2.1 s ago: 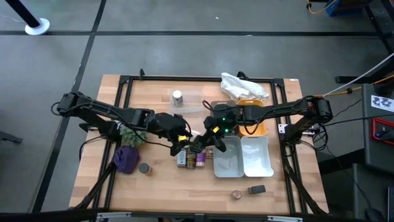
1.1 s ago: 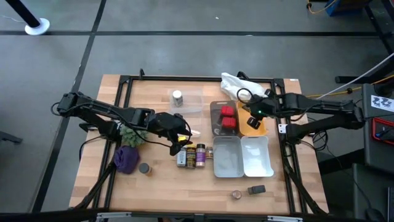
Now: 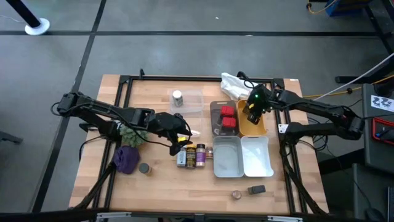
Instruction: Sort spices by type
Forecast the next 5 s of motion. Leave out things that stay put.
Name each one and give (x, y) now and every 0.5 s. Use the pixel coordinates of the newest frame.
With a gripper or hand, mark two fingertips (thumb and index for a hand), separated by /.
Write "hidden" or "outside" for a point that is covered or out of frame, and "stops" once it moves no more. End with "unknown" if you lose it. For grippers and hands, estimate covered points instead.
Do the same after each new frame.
robot's right gripper: (250, 111)/(253, 107) (249, 114)/(252, 110) (249, 114)/(252, 110) (250, 113)/(253, 109) (250, 112)/(254, 106) (258, 116)/(262, 110) (258, 141)/(259, 134) (258, 170)/(257, 161) (258, 192)/(257, 181) (257, 194)/(256, 183) (257, 195)/(256, 185)

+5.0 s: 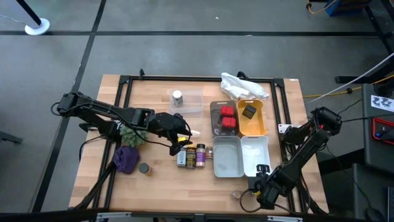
small black spice tin: (257, 189) (257, 189) hidden hidden hidden hidden hidden hidden (251, 124) stops
robot's left gripper: (192, 135)/(192, 142) (192, 135)/(192, 142) (192, 135)/(192, 142) (192, 135)/(192, 142) (192, 135)/(192, 142) (191, 135)/(191, 143) (190, 135)/(190, 143) (190, 135)/(190, 143) (185, 136)/(186, 142) (157, 143)/(160, 148) (153, 145)/(156, 150)
robot's right gripper: (257, 195)/(256, 185) (257, 193)/(257, 187) (257, 179)/(256, 173) (254, 152)/(254, 146) (255, 128)/(256, 123) (252, 122)/(252, 118) (252, 125)/(253, 120) stops

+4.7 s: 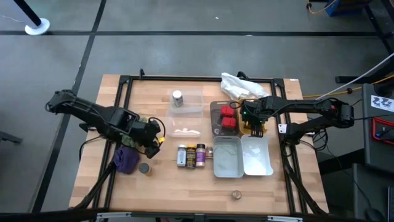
robot's left gripper: (155, 145)/(158, 150) (151, 144)/(154, 149) (148, 145)/(152, 150) (140, 157)/(147, 164) (139, 163)/(146, 170) (139, 163)/(147, 169) (143, 164)/(150, 170) (142, 165)/(150, 172) stops

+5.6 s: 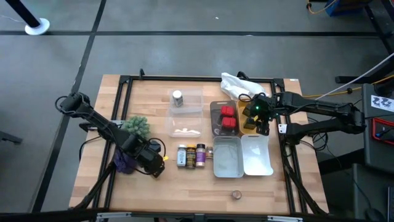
orange spice bottle with black cap: hidden (173, 155) (178, 136) (177, 121) hidden hidden hidden hidden hidden (175, 122) (175, 122)
robot's left gripper: (151, 165)/(156, 170) (166, 148)/(171, 151) (178, 119)/(182, 122) (171, 113)/(175, 118) (173, 116)/(177, 121) (174, 117)/(178, 123) (174, 116)/(178, 123) (174, 115)/(178, 124) (173, 113)/(177, 121) (169, 116)/(176, 123) (166, 138)/(176, 142)

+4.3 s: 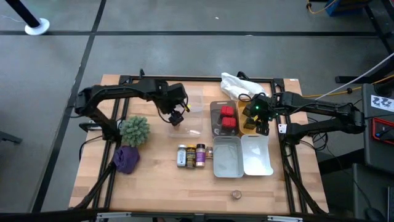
pale blue spice bottle with white cap: (182, 156) (182, 156) (182, 156) hidden hidden hidden hidden hidden (175, 150) (189, 149) (204, 142)
human hand: outside outside outside outside outside outside outside (24, 84)/(20, 90) (4, 29)/(2, 33) outside outside
robot's left gripper: (172, 112)/(177, 120) (166, 133)/(175, 137) (176, 148)/(185, 152) (176, 158)/(186, 160) (177, 160)/(187, 162) (175, 160)/(185, 163) (171, 159)/(180, 163) (171, 158)/(177, 162) (168, 152)/(173, 157) (182, 152)/(186, 158) (195, 144)/(198, 151)
robot's right gripper: (256, 124)/(258, 116) (256, 124)/(258, 116) (254, 124)/(257, 115) (253, 123)/(256, 115) (253, 123)/(256, 115) (253, 123)/(256, 115) (253, 123)/(256, 115) (253, 123)/(255, 115) (241, 125)/(241, 116) (225, 122)/(224, 113) (216, 137)/(213, 127)

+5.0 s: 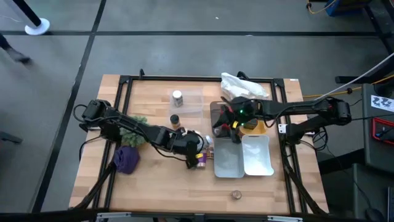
pale blue spice bottle with white cap: (204, 142) (205, 144) (207, 145) (209, 145) (211, 144) (211, 144) (211, 144) (211, 144) (211, 144) (208, 133) (201, 110)
robot's left gripper: (195, 144)/(198, 151) (197, 144)/(200, 151) (198, 145)/(200, 152) (200, 145)/(203, 152) (202, 145)/(204, 152) (202, 145)/(204, 153) (203, 147)/(204, 154) (202, 146)/(204, 154) (202, 146)/(204, 155) (192, 139)/(193, 150) (178, 120)/(180, 130)
robot's right gripper: (216, 137)/(213, 127) (214, 147)/(211, 137) (217, 150)/(213, 142) (216, 150)/(213, 141) (215, 149)/(212, 141) (214, 149)/(211, 141) (213, 149)/(209, 139) (213, 149)/(210, 139) (213, 148)/(210, 140) (211, 141)/(210, 133) (205, 112)/(206, 105)

